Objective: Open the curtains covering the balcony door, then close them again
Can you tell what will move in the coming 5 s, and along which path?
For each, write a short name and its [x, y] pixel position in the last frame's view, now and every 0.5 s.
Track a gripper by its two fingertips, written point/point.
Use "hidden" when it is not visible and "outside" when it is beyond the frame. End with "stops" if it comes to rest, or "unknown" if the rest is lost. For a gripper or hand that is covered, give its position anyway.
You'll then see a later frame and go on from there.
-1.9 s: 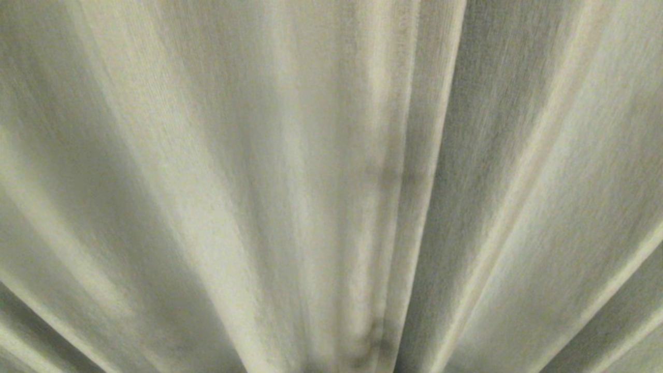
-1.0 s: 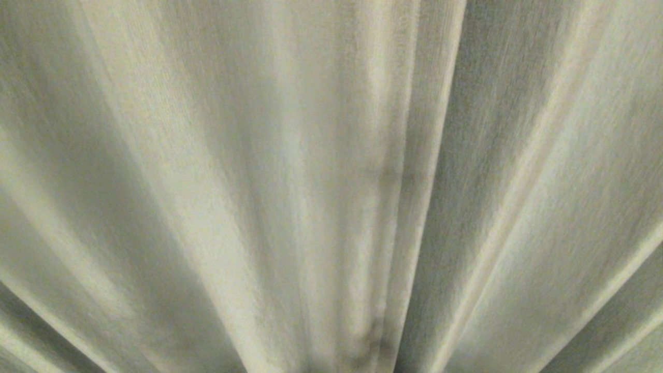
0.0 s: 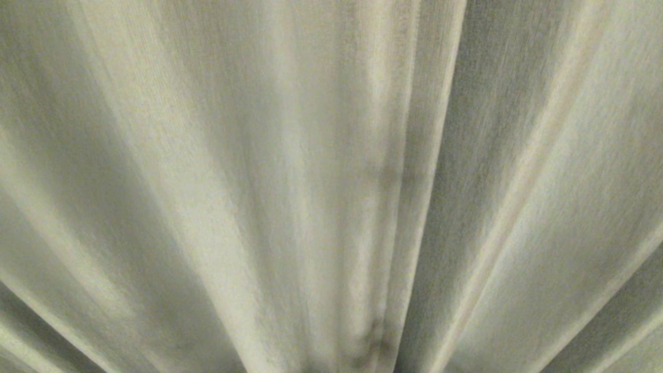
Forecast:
right gripper: outside outside outside outside outside [630, 126]/[634, 120] [647, 119]/[652, 113] [650, 108]/[656, 100] outside outside outside

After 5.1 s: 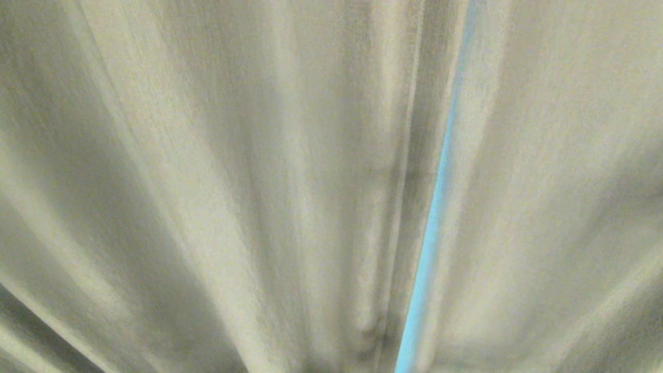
beige blackout curtain: [215, 181] [215, 181] [212, 181] [212, 181] [211, 181] [196, 183] [153, 193] [107, 209] [76, 253] [69, 268] [61, 286]
beige blackout curtain: [548, 195] [548, 195] [548, 195] [551, 195] [556, 195] [563, 198] [570, 205] [572, 210] [580, 221] [595, 250] [605, 292]

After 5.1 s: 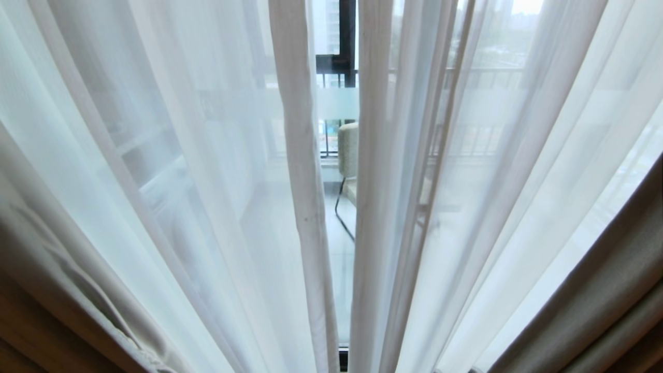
beige blackout curtain: [59, 291] [54, 307] [48, 324] [42, 338] [36, 341] [30, 345] [24, 349] [22, 350] [27, 347] [32, 343] [33, 343]
beige blackout curtain: [608, 304] [617, 320] [627, 336] [635, 350] [638, 353] [642, 356] [645, 359] [647, 360] [650, 363] stops

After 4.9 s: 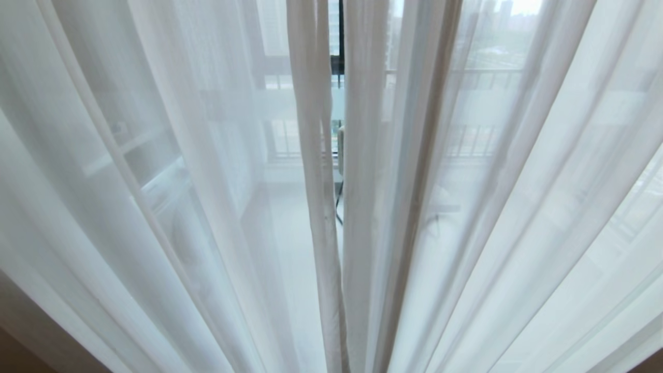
beige blackout curtain: [34, 342] [29, 347] [23, 352] stops

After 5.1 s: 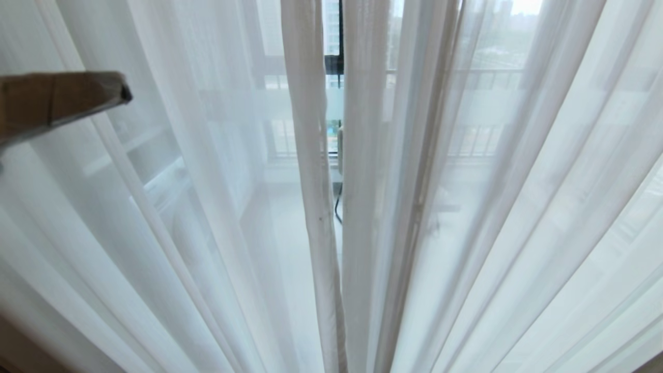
white sheer curtain: [167, 187] [167, 187] [167, 187] [167, 187] [166, 188] [164, 189] [161, 190] [159, 190] [150, 193] [135, 197] [123, 199]
left gripper: [124, 81]/[129, 96] [253, 25]/[255, 37] [308, 10]/[310, 19] [329, 9]/[330, 17] [331, 8]/[333, 17] [325, 7]/[326, 16] [310, 7]/[311, 16] [295, 7]/[297, 16] [251, 7]/[253, 15] [188, 6]/[190, 15] [154, 7]/[156, 16]

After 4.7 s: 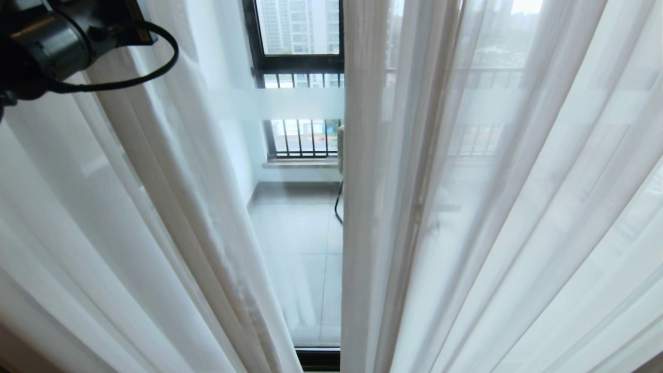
beige blackout curtain: [21, 354] [17, 358] [13, 361] [11, 363] [17, 359] [20, 356] [24, 352] [29, 348] [38, 340] stops
white sheer curtain: [127, 199] [120, 199] [114, 199] [115, 202] [122, 204] [120, 204] [115, 204] stops
white sheer curtain: [502, 187] [502, 187] [502, 187] [502, 187] [525, 192] [554, 202] [578, 218] [595, 248] [606, 280] [611, 293] [612, 297]
left gripper: [161, 6]/[163, 15] [151, 8]/[153, 16] [143, 11]/[145, 19] [139, 21]/[142, 29] [142, 26]/[144, 35] [137, 28]/[139, 36] [126, 32]/[128, 40] [117, 37]/[119, 45] [112, 38]/[114, 47] [105, 38]/[107, 47] [94, 39]/[96, 48]

